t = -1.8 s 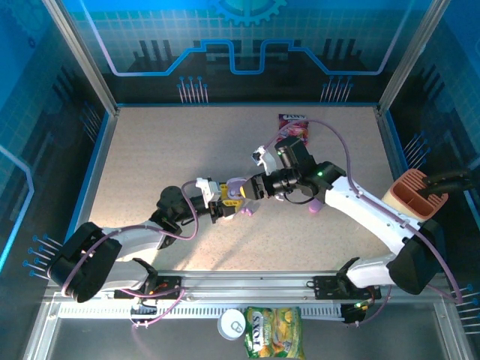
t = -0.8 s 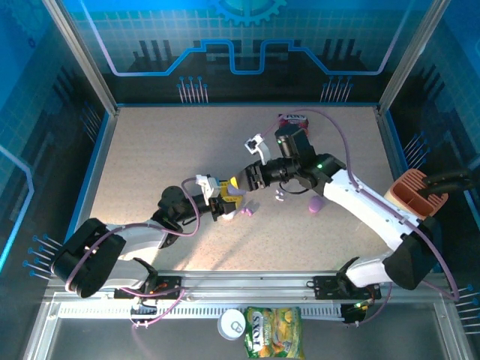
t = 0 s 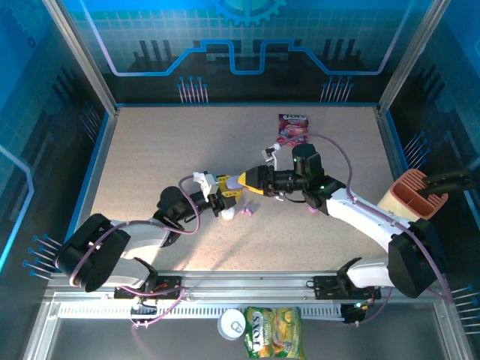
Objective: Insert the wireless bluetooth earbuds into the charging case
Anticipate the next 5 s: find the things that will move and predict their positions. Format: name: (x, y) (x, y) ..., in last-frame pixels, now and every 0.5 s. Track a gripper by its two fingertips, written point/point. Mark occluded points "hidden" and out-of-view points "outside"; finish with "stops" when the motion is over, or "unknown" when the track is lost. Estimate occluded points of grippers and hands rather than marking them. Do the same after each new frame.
lavender charging case: (235, 183) (237, 182) (239, 181) (250, 186) (261, 192) stops
pink-purple charging case: (316, 205) (316, 205) (316, 205) (316, 205) (316, 205) (316, 205) (315, 205) (301, 208) hidden (266, 232) (266, 232)
robot's left gripper: (238, 182)/(242, 190) (237, 180)/(241, 189) (233, 178)/(243, 197) (222, 186)/(235, 208) (220, 187)/(235, 207) (224, 188)/(239, 208) (227, 186)/(242, 207) (227, 186)/(242, 206) (222, 185)/(238, 206) (208, 191)/(228, 205) (205, 197)/(225, 208)
robot's right gripper: (240, 181)/(245, 186) (236, 183)/(239, 185) (243, 181)/(245, 183) (266, 189)/(270, 191) (262, 190)/(271, 194) (287, 182)/(306, 186) (308, 199)/(325, 203) (303, 203)/(313, 205) (270, 221)/(278, 217) (260, 233)/(271, 224) (266, 234)/(280, 223)

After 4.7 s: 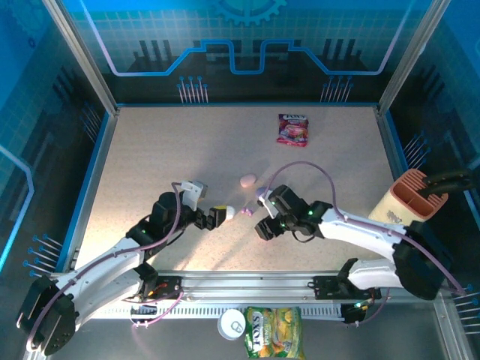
pink-purple charging case: (266, 232) (266, 231) (265, 229) (261, 218) (258, 206) (252, 203) (251, 206) (251, 207) (251, 207) (253, 205) (252, 203)
robot's left gripper: (205, 195)/(225, 207) (205, 197)/(226, 208) (205, 196)/(225, 207) (205, 195)/(226, 207) (226, 194)/(236, 216) (246, 202)/(246, 227) (251, 203)/(250, 221) (253, 206)/(252, 219) stops
robot's right gripper: (260, 228)/(273, 218) (264, 234)/(277, 223) (262, 237)/(274, 227) (266, 236)/(273, 229) (262, 210)/(267, 203) (255, 212)/(256, 204) (255, 215)/(256, 207) (256, 216)/(257, 208) (257, 216)/(257, 208) (259, 212)/(263, 196) (263, 199)/(270, 183)

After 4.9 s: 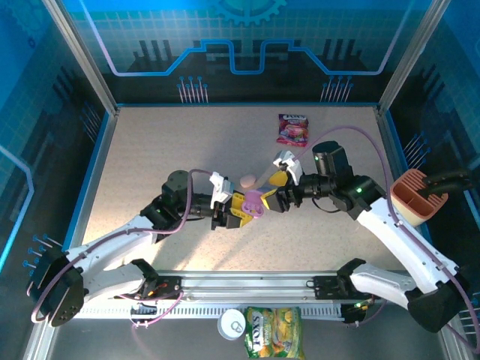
pink-purple charging case: (253, 205) (246, 195) (229, 181) (223, 176) stops
robot's left gripper: (253, 207)/(252, 217) (245, 198)/(246, 207) (227, 182)/(230, 190) (223, 180)/(227, 188) stops
robot's right gripper: (262, 197)/(270, 182) (266, 197)/(274, 182) (263, 200)/(275, 200) (243, 207)/(255, 206) (237, 206)/(249, 203) (242, 213)/(253, 211) (245, 220)/(255, 217) (245, 213)/(254, 212) (245, 213)/(249, 213) (242, 214)/(250, 213) (241, 209)/(248, 207)

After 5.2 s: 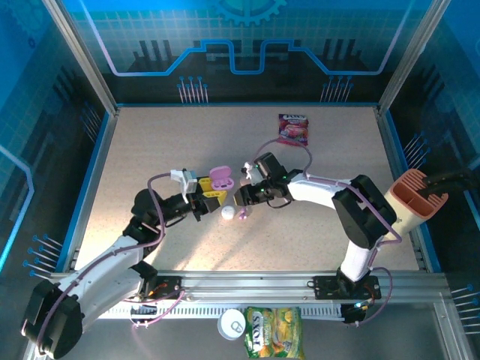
robot's right gripper: (237, 201)/(244, 199) (233, 206)/(241, 203) (241, 217)/(249, 215) (239, 210)/(247, 208) (239, 211)/(245, 210) (241, 213)/(246, 212) (243, 215)/(247, 215) (247, 212)/(251, 212) (275, 203)/(279, 203) (291, 208)/(294, 208) (290, 200)/(294, 200)

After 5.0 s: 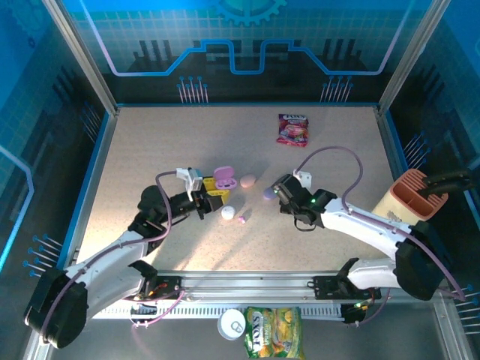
pink-purple charging case: (225, 178) (226, 176) (233, 180) (239, 185) (242, 188) (242, 188) (241, 186) (236, 184) (232, 182) stops
pink earbud: hidden hidden hidden hidden (245, 192) (245, 192) (244, 191) (241, 188) (238, 186) stops
robot's left gripper: (225, 183)/(229, 190) (226, 182)/(230, 189) (231, 185)/(235, 193) (240, 191)/(242, 199) (241, 193)/(243, 201) (241, 192)/(243, 201) (241, 191)/(243, 199) (236, 187)/(239, 195) (233, 185)/(236, 194) stops
robot's right gripper: (290, 200)/(294, 200) (298, 196)/(302, 196) (285, 188)/(289, 187) (259, 189)/(263, 186) (247, 191)/(250, 188) (247, 191)/(250, 187) (247, 192)/(256, 183) (266, 192)/(276, 188) (244, 211)/(254, 211) (231, 210)/(241, 210) (233, 217)/(241, 216)

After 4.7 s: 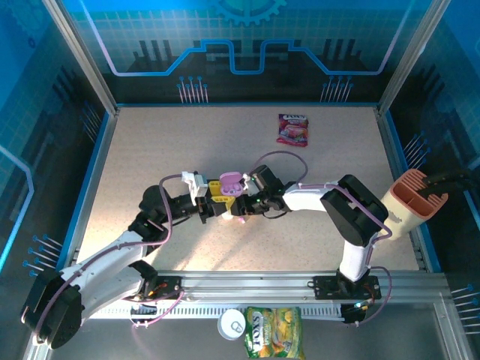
second pink earbud: (241, 220) hidden hidden hidden hidden hidden hidden hidden hidden hidden (227, 186)
robot's right gripper: (232, 212)/(241, 211) (234, 218)/(242, 217) (237, 221)/(243, 220) (239, 223)/(243, 222) (246, 217)/(249, 217) (259, 188)/(263, 187) (238, 179)/(242, 177) (229, 182)/(233, 180) (227, 183)/(231, 181) (228, 186)/(237, 182) (229, 165)/(238, 161)

